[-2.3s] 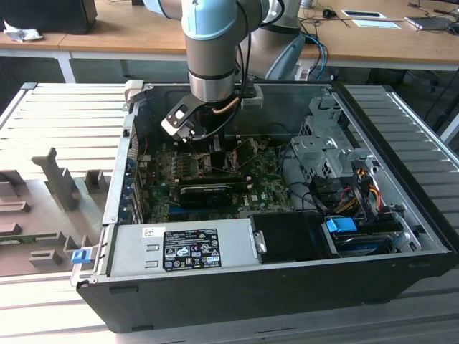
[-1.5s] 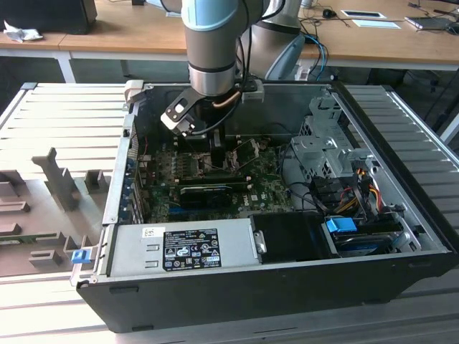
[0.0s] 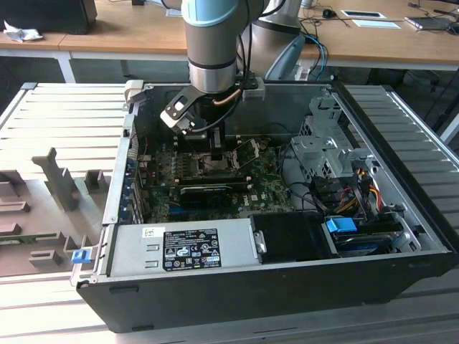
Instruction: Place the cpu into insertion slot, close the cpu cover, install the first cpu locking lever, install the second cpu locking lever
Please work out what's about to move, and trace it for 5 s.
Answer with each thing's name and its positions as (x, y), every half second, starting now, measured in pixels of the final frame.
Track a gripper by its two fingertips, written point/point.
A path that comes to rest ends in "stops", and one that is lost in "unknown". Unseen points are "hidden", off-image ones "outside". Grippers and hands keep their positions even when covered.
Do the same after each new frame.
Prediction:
gripper: (218, 165)/(218, 165) (218, 164)/(218, 164) (219, 157)/(218, 157) (218, 151)/(218, 151) (219, 148)/(218, 148) (219, 145)/(219, 145) (219, 144)/(219, 143) (219, 143)/(219, 143) (219, 142)/(219, 141) (221, 141)/(221, 140) (224, 141)/(224, 140)

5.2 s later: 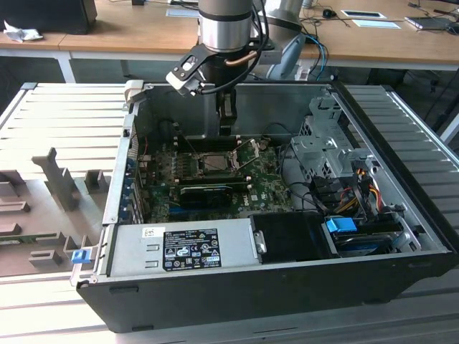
gripper: (226, 140)/(226, 140) (227, 140)/(227, 140) (229, 140)/(229, 140) (232, 140)/(232, 140) (236, 140)/(236, 140) (240, 140)/(240, 139) (243, 140)/(243, 139) (244, 140)/(244, 140) (248, 140)/(248, 140) (251, 140)/(251, 140) (255, 140)/(255, 140)

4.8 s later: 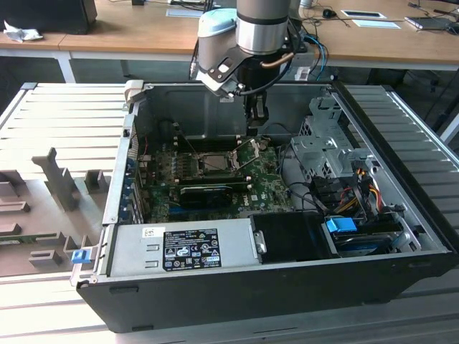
gripper: (253, 140)/(253, 140) (256, 140)/(256, 140) (261, 141)/(261, 141) (265, 144)/(265, 144) (268, 147)/(268, 147) (269, 152)/(269, 151) (266, 153)/(266, 153) (261, 153)/(261, 153) (256, 154)/(256, 154) (254, 154)/(254, 154) (252, 154)/(252, 154)

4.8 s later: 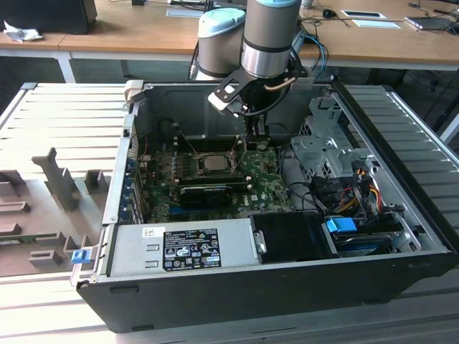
metal CPU socket cover: (239, 153) (238, 153) (238, 152) (237, 152) (236, 152) (236, 152) (235, 152) (235, 152) (234, 152) (234, 152) (223, 157)
gripper: (253, 154)/(253, 154) (252, 154)/(252, 154) (251, 154)/(251, 154) (249, 154)/(249, 154) (247, 154)/(247, 154) (247, 154)/(247, 154) (246, 154)/(246, 154) stops

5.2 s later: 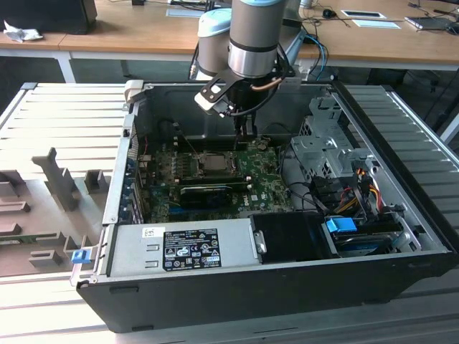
metal CPU locking lever: (232, 142) (232, 142) (232, 142) (232, 142) (232, 142) (232, 142) (232, 142) (231, 142) (229, 142) (224, 143) (220, 143)
gripper: (242, 154)/(242, 154) (242, 154)/(242, 154) (241, 155)/(241, 154) (241, 155)/(241, 154) (240, 155)/(240, 154) (240, 155)/(240, 154) (239, 155)/(239, 154) (238, 155)/(238, 154) (235, 155)/(235, 155) (230, 158)/(230, 158) (224, 159)/(224, 158)

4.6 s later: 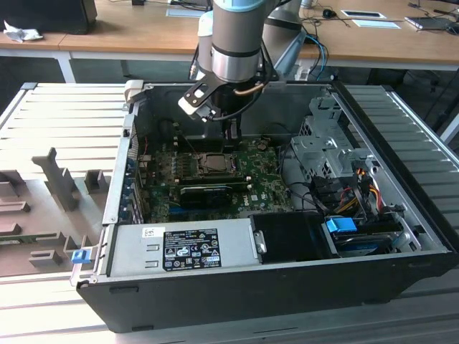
metal CPU locking lever: (223, 143) (219, 143) (214, 143) (211, 143) stops
gripper: (229, 158)/(229, 158) (224, 159)/(224, 158) (220, 159)/(220, 159) (216, 159)/(216, 159) (216, 158)/(216, 158) (216, 157)/(216, 156) (216, 156)/(216, 156) (216, 154)/(216, 154) (216, 152)/(216, 152) (216, 149)/(216, 149) (216, 147)/(216, 147)

